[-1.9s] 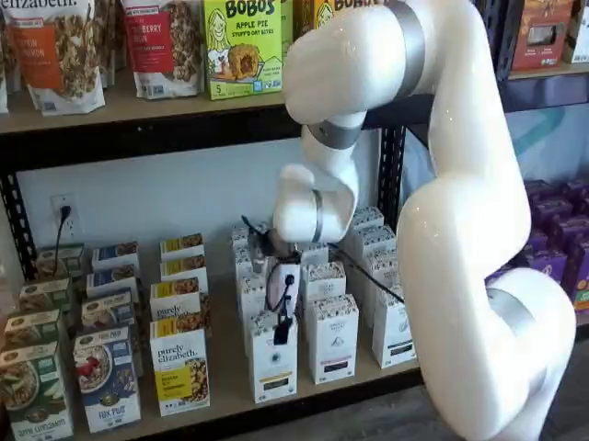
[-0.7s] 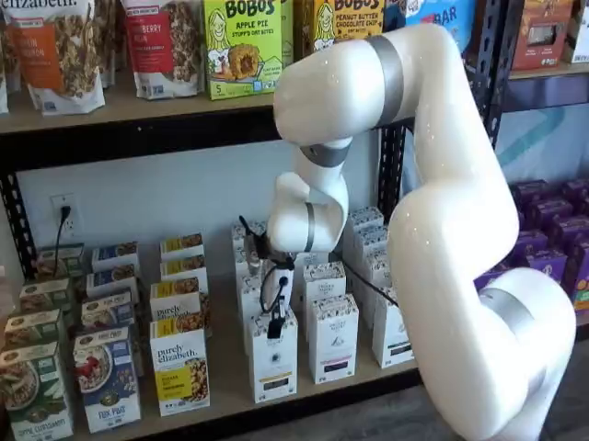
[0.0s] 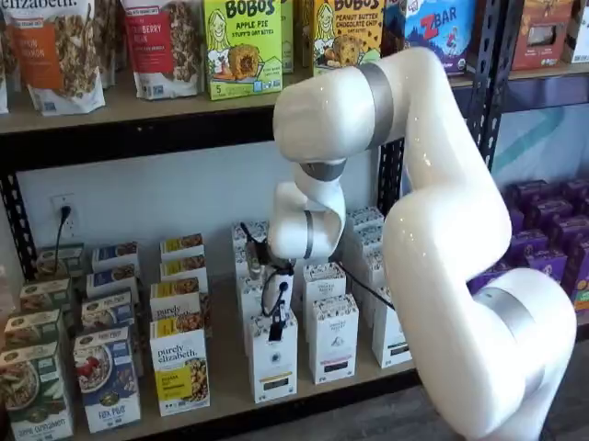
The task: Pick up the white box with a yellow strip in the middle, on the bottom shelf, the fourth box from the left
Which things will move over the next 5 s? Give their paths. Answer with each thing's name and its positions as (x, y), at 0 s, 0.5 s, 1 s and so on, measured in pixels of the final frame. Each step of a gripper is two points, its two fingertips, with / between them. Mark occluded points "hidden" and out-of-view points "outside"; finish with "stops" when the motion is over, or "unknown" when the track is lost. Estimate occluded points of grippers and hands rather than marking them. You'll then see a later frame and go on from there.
gripper: (275, 337)/(267, 307) (274, 337)/(267, 307) (276, 340)/(268, 312) (276, 341)/(269, 314) (276, 345)/(268, 317) (276, 346)/(269, 319) (276, 343)/(270, 321) (279, 342)/(272, 319) (280, 340)/(273, 318) (277, 342)/(272, 322) (275, 343)/(271, 327)

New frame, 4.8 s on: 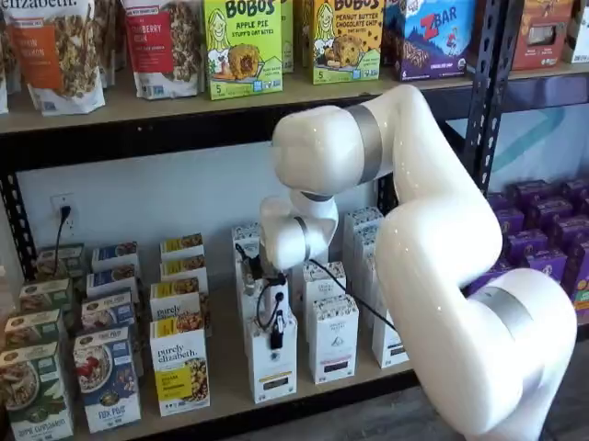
white box with yellow strip: (272, 357) (272, 358) (273, 359) (275, 364) (278, 373) (284, 377) (293, 373) (302, 364) (312, 348) (319, 331) (319, 316)
gripper: (276, 342)/(271, 326) (274, 342)/(270, 328) (276, 342)/(272, 328) (279, 347)/(275, 333) (282, 357)/(277, 342) (287, 360)/(283, 345) (298, 354)/(293, 339) (307, 342)/(301, 326) (316, 326)/(310, 310) (326, 308)/(319, 292) (326, 292)/(320, 275)

